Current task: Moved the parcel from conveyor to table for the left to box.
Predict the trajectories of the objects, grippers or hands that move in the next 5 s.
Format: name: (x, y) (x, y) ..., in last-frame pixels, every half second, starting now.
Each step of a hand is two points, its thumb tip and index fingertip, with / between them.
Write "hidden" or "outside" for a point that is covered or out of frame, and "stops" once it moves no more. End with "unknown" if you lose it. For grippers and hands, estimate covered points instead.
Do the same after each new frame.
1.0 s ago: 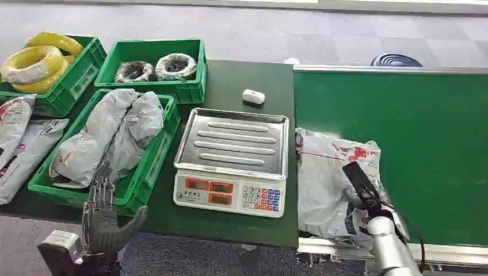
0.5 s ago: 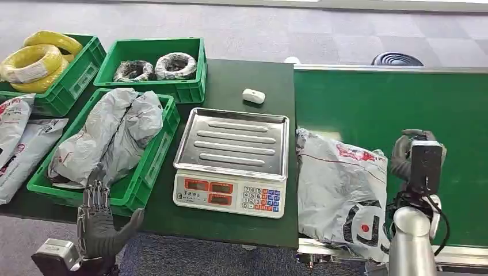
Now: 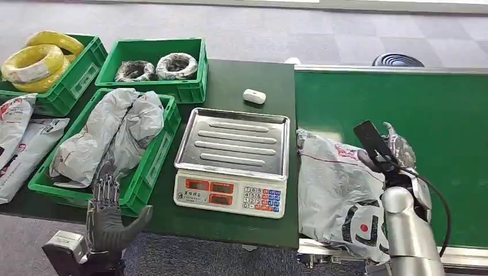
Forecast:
grey plastic parcel with red and black print: (343, 194) (344, 194) (345, 188) (342, 166) (326, 110) (273, 123) (247, 146) (244, 149) (245, 149) (251, 154) (230, 107)
left robot hand: (149, 207)/(114, 159) (155, 201)/(122, 155) (155, 203)/(122, 156) (150, 202)/(115, 155) (146, 186)/(103, 135) (142, 164)/(97, 110) (150, 159)/(111, 108) (206, 151)/(188, 103) (241, 153)/(236, 107) (260, 150)/(248, 132) (223, 100)/(208, 89)
right robot hand: (360, 153)/(386, 124) (345, 197)/(368, 180) (347, 184)/(364, 170) (353, 159)/(372, 148) (357, 109)/(381, 97) (307, 111)/(327, 98) (273, 129)/(291, 108) (280, 103)/(312, 68) (336, 109)/(386, 72) (363, 122)/(428, 84) (372, 140)/(439, 104)

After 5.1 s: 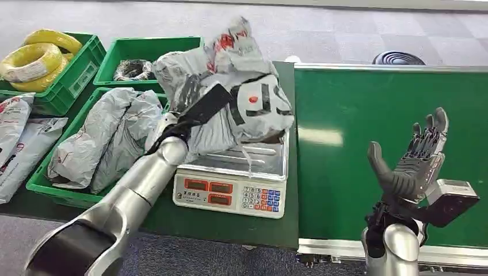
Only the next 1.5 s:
grey plastic parcel with red and black print: (224, 95) (129, 32) (98, 68) (91, 122)
left robot hand: (213, 88)/(198, 76) (118, 18)/(89, 7) (101, 58)/(76, 49) (107, 116)/(89, 111)
right robot hand: (374, 143)/(441, 109) (377, 157)/(444, 128) (377, 159)/(444, 133) (380, 159)/(446, 136)

